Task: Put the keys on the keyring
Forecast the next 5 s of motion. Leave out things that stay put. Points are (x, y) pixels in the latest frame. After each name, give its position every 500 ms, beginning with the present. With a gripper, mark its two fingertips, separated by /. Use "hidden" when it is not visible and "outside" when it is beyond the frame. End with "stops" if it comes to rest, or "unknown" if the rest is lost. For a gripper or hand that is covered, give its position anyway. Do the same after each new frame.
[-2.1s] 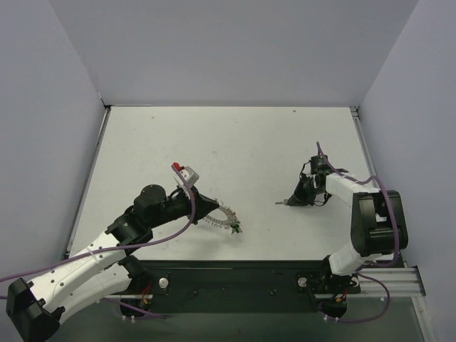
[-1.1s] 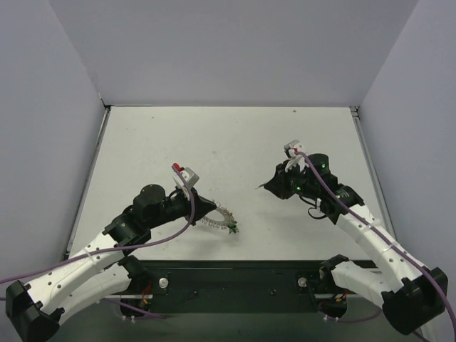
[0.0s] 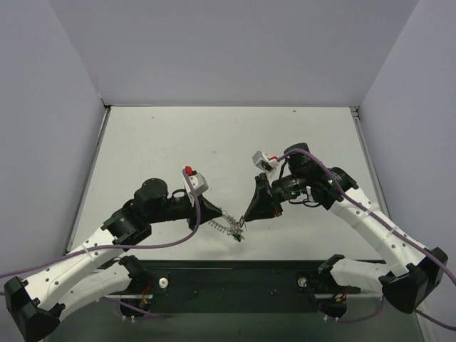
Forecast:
large metal keyring with tagged keys: (224, 222) (228, 228) (233, 227) (234, 228) (235, 228) (235, 225) (235, 225) (236, 226) stops
key with black tag: (243, 222) (245, 225) (246, 228) (246, 228) (245, 229) (246, 229) (247, 229) (248, 228) (250, 226) (254, 228) (253, 228)
robot's left gripper: (222, 213)/(222, 213) (229, 222)/(229, 222) (234, 218)/(234, 218) (236, 221)/(236, 221) (236, 219)/(236, 219) (236, 219)/(236, 219) (236, 219)/(236, 219) (237, 218)/(237, 218) stops

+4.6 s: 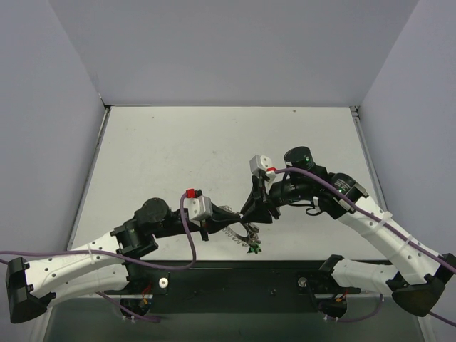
large metal keyring with tagged keys: (239, 225) (239, 226) (241, 228) (246, 232) (242, 223) (244, 220) (244, 217) (242, 222) (242, 220) stops
robot's left gripper: (240, 218)/(240, 218) (240, 218)/(240, 218) (235, 205)/(240, 225) (237, 210)/(241, 227) (233, 214)/(237, 229) (239, 229)/(239, 229) (236, 209)/(236, 209) (237, 204)/(237, 204) (234, 208)/(236, 212) (239, 210)/(240, 213) (240, 206)/(242, 209)
robot's right gripper: (240, 218)/(239, 213) (240, 217)/(240, 217) (242, 216)/(242, 216) (245, 220)/(245, 220) (241, 212)/(241, 212) stops

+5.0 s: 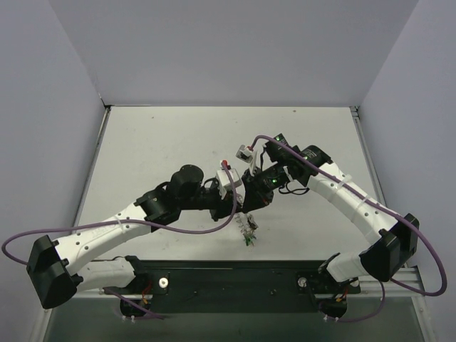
large metal keyring with tagged keys: (244, 217) (244, 223) (245, 230) (247, 234) (252, 233) (255, 230) (249, 224) (246, 216) (242, 212) stops
key with black tag: (252, 222) (253, 227) (254, 232) (256, 234) (261, 234) (262, 232) (260, 230) (258, 225) (255, 221) stops
robot's left gripper: (240, 206)/(242, 209) (239, 210)/(241, 225) (239, 214)/(239, 229) (245, 217)/(244, 227) (248, 221)/(247, 222) (250, 221)/(250, 221) (248, 217)/(248, 217) (245, 210)/(245, 210) (241, 207)/(241, 207) stops
robot's right gripper: (242, 210)/(242, 210) (242, 216)/(242, 216) (243, 220)/(243, 220) (244, 221)/(244, 221) (246, 222)/(246, 222) (248, 221)/(248, 221) (250, 216)/(250, 205) (251, 207)/(254, 192) (250, 212)/(251, 196) (246, 208)/(246, 201) (243, 207)/(243, 207)

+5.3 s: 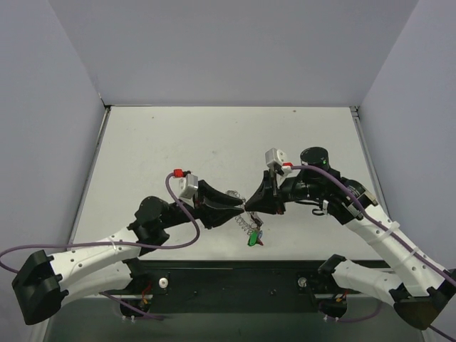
large metal keyring with tagged keys: (244, 212) (246, 217) (251, 227) (251, 230) (250, 232) (252, 233) (257, 238) (257, 238) (252, 230) (244, 221) (238, 213)
key with black tag: (256, 219) (260, 219) (263, 228) (263, 229) (264, 231) (267, 232) (270, 236) (269, 237) (265, 232) (259, 228) (254, 225)
robot's left gripper: (241, 201)/(243, 209) (240, 193)/(243, 209) (238, 214)/(240, 228) (245, 212)/(244, 230) (250, 217)/(249, 232) (252, 221)/(251, 230) (254, 226)/(254, 229) (255, 226)/(255, 226) (251, 221)/(251, 221) (248, 216)/(248, 216) (246, 212)/(246, 212)
robot's right gripper: (244, 206)/(244, 206) (246, 208)/(246, 208) (248, 219)/(248, 219) (248, 222)/(248, 222) (248, 222)/(248, 222) (251, 223)/(251, 223) (253, 225)/(253, 225) (253, 225)/(253, 221) (254, 218)/(255, 202) (255, 215)/(256, 204) (254, 212)/(254, 211)

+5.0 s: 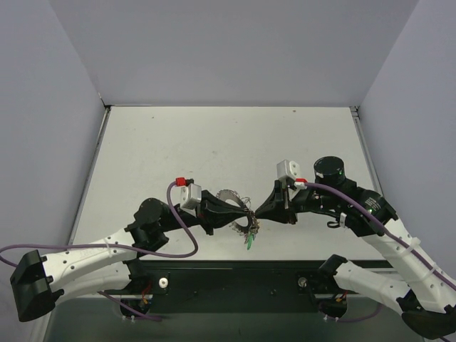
large metal keyring with tagged keys: (237, 212) (241, 202) (247, 200) (251, 210) (249, 217) (251, 217) (252, 215) (250, 214) (249, 217) (250, 222) (251, 228)
key with black tag: (254, 225) (249, 224) (250, 224) (258, 228) (259, 229) (262, 229) (264, 229) (262, 227) (262, 228) (262, 230) (262, 233)
robot's left gripper: (246, 212)/(246, 212) (251, 209)/(251, 209) (254, 210)/(254, 210) (253, 212)/(253, 212) (252, 216)/(252, 216) (253, 215)/(253, 215) (252, 212)/(252, 212) (252, 213)/(252, 213) (248, 209)/(249, 221) (238, 194)/(242, 215) (243, 217)/(244, 229)
robot's right gripper: (254, 212)/(254, 211) (253, 213)/(253, 213) (253, 215)/(253, 215) (259, 219)/(259, 206) (257, 212)/(257, 203) (257, 213)/(257, 202) (254, 217)/(254, 209) (253, 212)/(253, 211) (251, 211)/(251, 211) (248, 216)/(248, 215) (248, 220)/(248, 219)

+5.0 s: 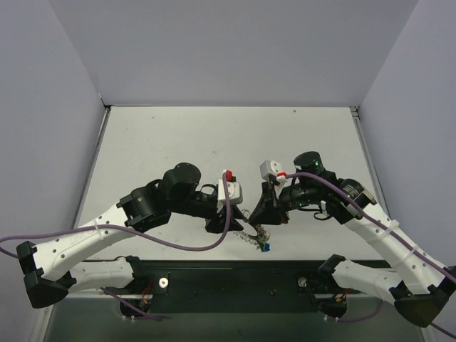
large metal keyring with tagged keys: (251, 228) (249, 229) (249, 229) (250, 229) (252, 229) (253, 226) (244, 229) (245, 222) (243, 220) (241, 221) (245, 216)
key with black tag: (262, 233) (261, 234) (261, 234) (263, 234) (265, 234) (266, 233) (257, 236) (259, 230) (259, 229) (256, 229) (258, 217)
robot's left gripper: (243, 217)/(244, 229) (244, 213)/(244, 225) (251, 215)/(251, 226) (251, 217)/(251, 226) (250, 218)/(250, 225) (252, 220)/(252, 220) (248, 221)/(248, 221) (248, 213)/(248, 213) (247, 213)/(247, 213) (248, 212)/(248, 212) (247, 207)/(247, 207)
robot's right gripper: (248, 219)/(248, 219) (248, 221)/(248, 220) (248, 221)/(248, 220) (249, 221)/(249, 220) (249, 221)/(249, 221) (252, 221)/(251, 218) (256, 215)/(257, 199) (254, 213)/(254, 207) (252, 214)/(252, 213) (251, 216)/(251, 216) (256, 220)/(255, 211)

